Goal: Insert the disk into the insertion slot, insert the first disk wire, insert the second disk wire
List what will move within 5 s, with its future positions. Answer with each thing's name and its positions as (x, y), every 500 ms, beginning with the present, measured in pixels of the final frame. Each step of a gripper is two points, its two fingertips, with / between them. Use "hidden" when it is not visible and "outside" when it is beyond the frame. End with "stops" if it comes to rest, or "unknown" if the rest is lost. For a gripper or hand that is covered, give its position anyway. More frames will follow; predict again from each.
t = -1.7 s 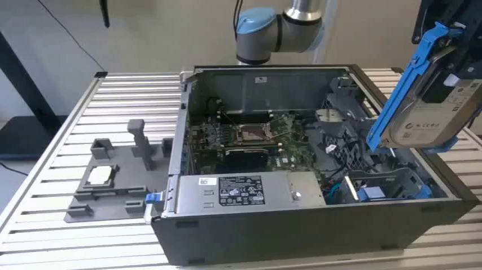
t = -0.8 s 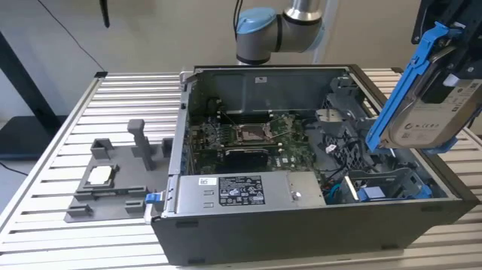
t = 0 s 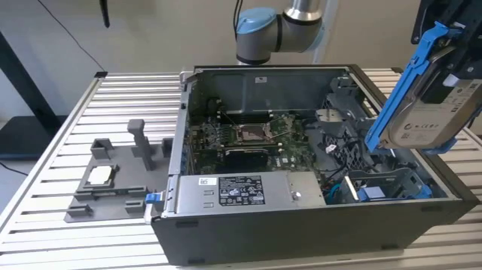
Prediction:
hard disk in blue caddy: (441, 93) (441, 96) (442, 98) (443, 101) (443, 103) (444, 106) (444, 109) (443, 111) (443, 112) (441, 115) (438, 119)
gripper: (418, 89)/(430, 100) (418, 89)/(430, 100) (417, 89)/(430, 100) (418, 92)/(430, 103) (420, 97)/(432, 108) (420, 100)/(432, 112) (419, 103)/(431, 115) (419, 105)/(431, 117) (418, 105)/(430, 117) (416, 109)/(428, 121) (414, 113)/(425, 125)

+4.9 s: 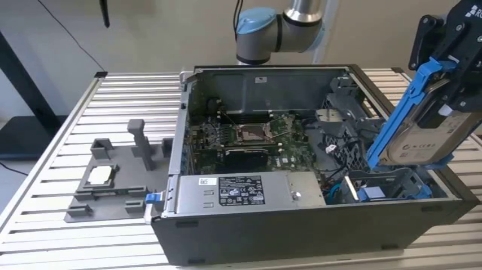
hard disk in blue caddy: (439, 118) (435, 122) (432, 126) (428, 130) (425, 133) (420, 137) (417, 139) (415, 140) (413, 141) (412, 143) (410, 144)
gripper: (415, 112)/(426, 124) (412, 116)/(423, 128) (410, 120)/(421, 132) (407, 123)/(418, 136) (404, 127)/(414, 140) (401, 130)/(410, 142) (398, 131)/(407, 143) (396, 133)/(405, 145) (394, 134)/(403, 146) stops

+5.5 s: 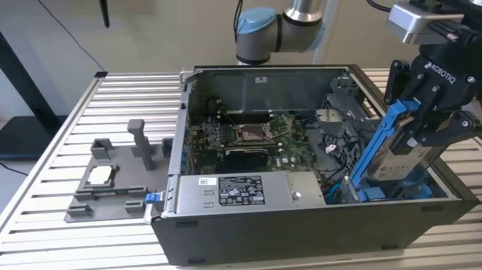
hard disk in blue caddy: (408, 146) (406, 149) (404, 152) (402, 154) (401, 156) (400, 157) (398, 163) (396, 166) stops
gripper: (390, 138)/(399, 150) (388, 140)/(397, 152) (386, 143)/(395, 155) (384, 147)/(392, 159) (382, 150)/(390, 162) (382, 150)/(390, 162) (380, 148)/(392, 164) (380, 146)/(393, 165) (381, 149)/(391, 163) stops

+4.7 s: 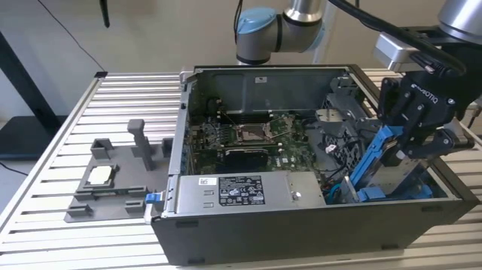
hard disk in blue caddy: (395, 165) (392, 168) (383, 182) (371, 199) stops
gripper: (381, 150)/(389, 161) (381, 150)/(389, 161) (380, 147)/(390, 163) (381, 145)/(392, 161) (384, 144)/(396, 159) (387, 139)/(398, 154) (388, 136)/(399, 151) (390, 136)/(401, 150) stops

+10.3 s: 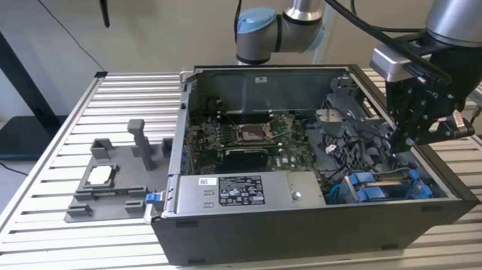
gripper: (396, 144)/(399, 149) (397, 146)/(401, 151) (398, 149)/(401, 153) (398, 151)/(402, 156) (398, 154)/(402, 158) (397, 157)/(401, 161) (397, 159)/(400, 163) stops

